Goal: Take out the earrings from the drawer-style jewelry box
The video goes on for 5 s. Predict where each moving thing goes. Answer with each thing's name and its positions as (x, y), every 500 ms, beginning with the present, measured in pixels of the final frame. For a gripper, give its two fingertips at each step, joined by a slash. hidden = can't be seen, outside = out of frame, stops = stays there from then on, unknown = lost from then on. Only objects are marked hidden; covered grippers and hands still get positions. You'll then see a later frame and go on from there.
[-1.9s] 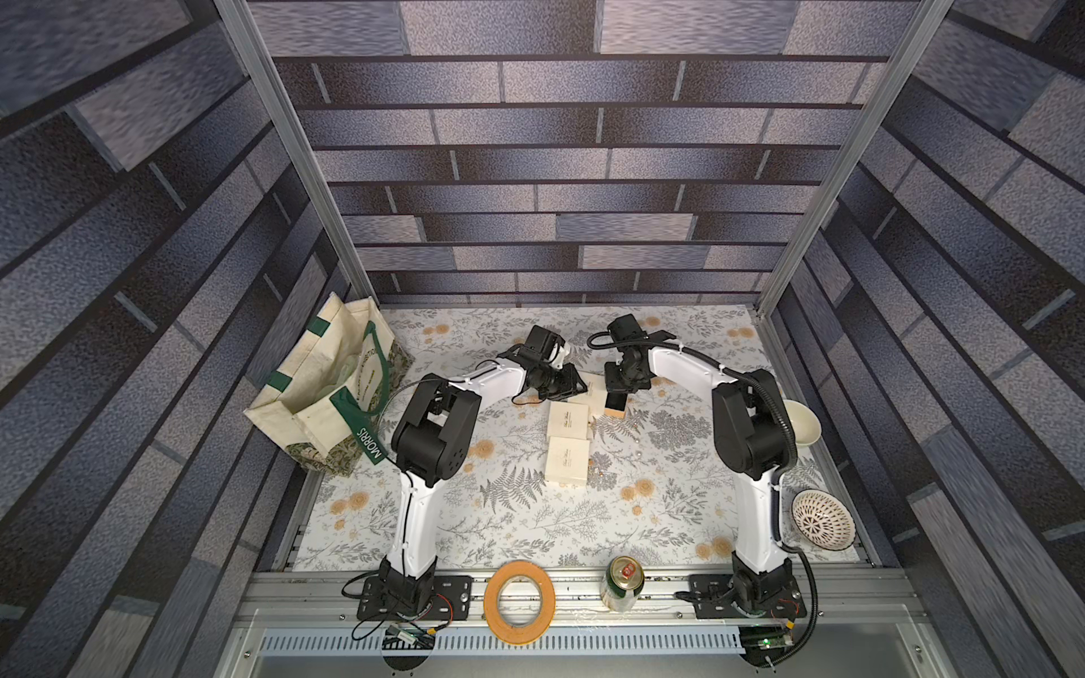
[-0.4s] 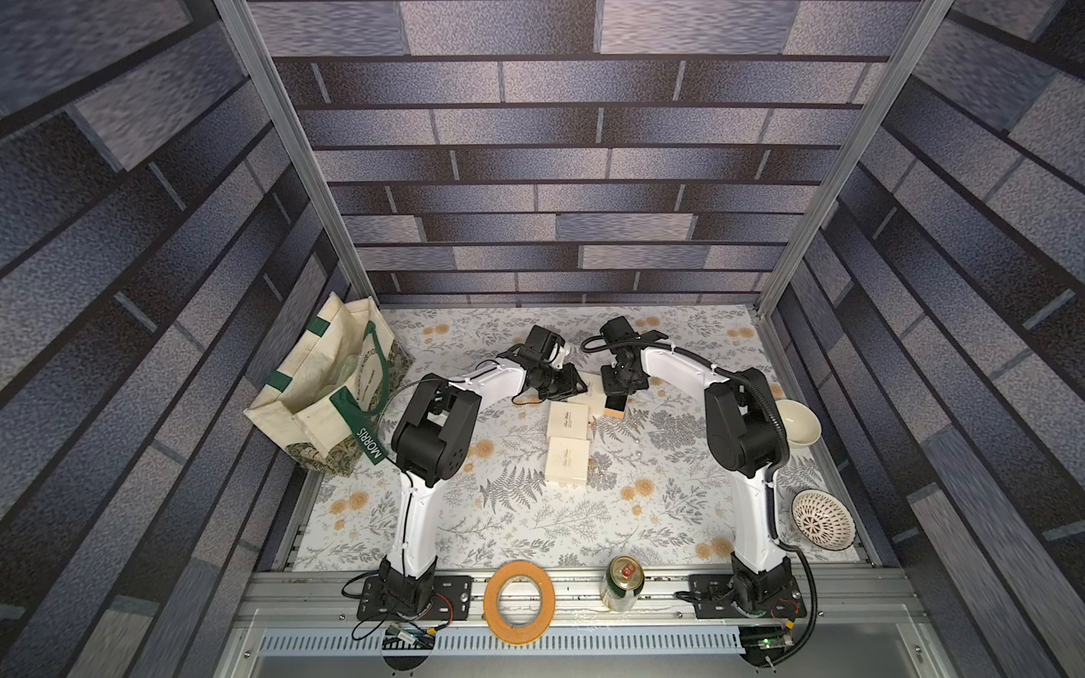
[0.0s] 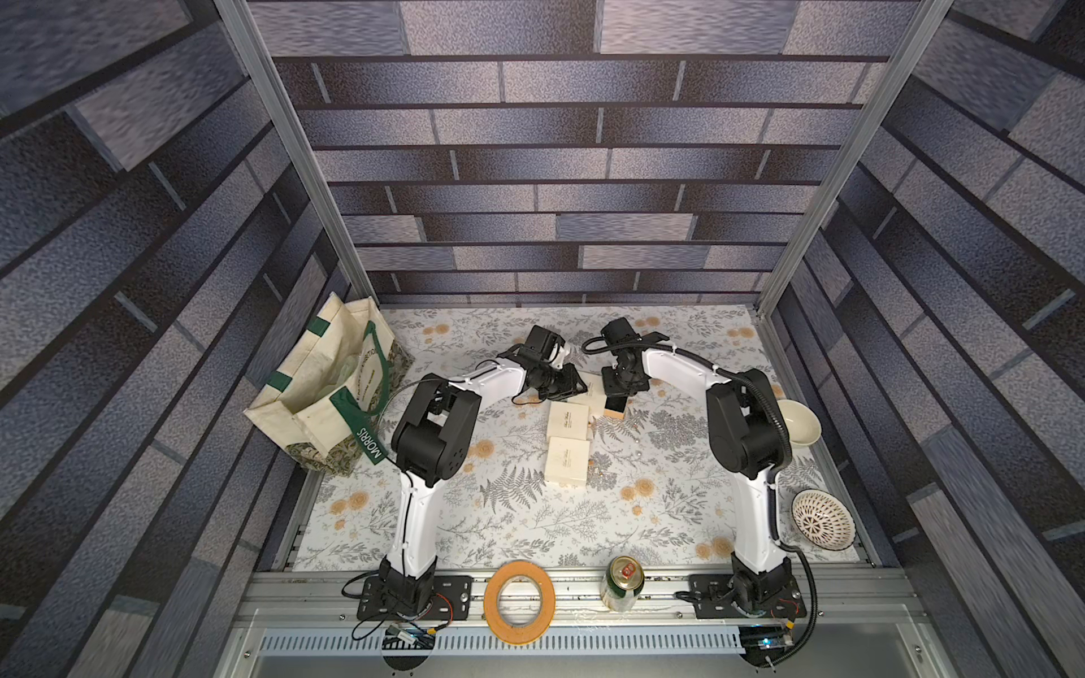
robot's right gripper: (617, 391)/(620, 391) (615, 391)/(623, 391) (616, 392)/(622, 392) (616, 392)/(620, 392) (617, 392)/(618, 392) (616, 391)/(618, 391) (617, 388)/(619, 388) (620, 387)/(621, 387) (627, 390)/(629, 389) (655, 396)/(656, 396) (640, 402)/(642, 402)

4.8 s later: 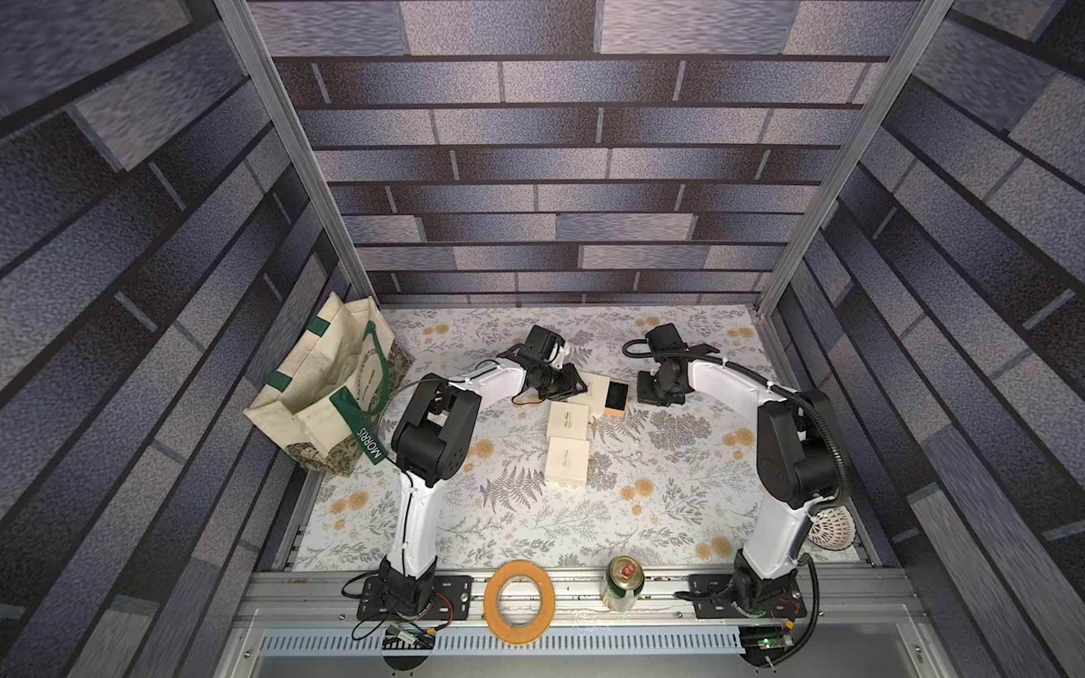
robot's left gripper: (577, 392)/(586, 389) (577, 392)/(585, 389) (576, 392)/(585, 389) (574, 391)/(584, 388) (554, 378)/(563, 375) (557, 388)/(566, 384) (564, 390)/(574, 387) (566, 389)/(575, 386) (536, 352)/(556, 349) (494, 360)/(532, 355) (439, 386)/(479, 381)
robot's right gripper: (647, 399)/(649, 400) (637, 405)/(639, 405) (635, 406)/(641, 407) (634, 405)/(645, 407) (636, 395)/(640, 396) (633, 400)/(634, 400) (614, 397)/(616, 398) (606, 393)/(609, 393) (627, 376)/(651, 377) (675, 383)/(718, 385) (693, 404)/(735, 407)

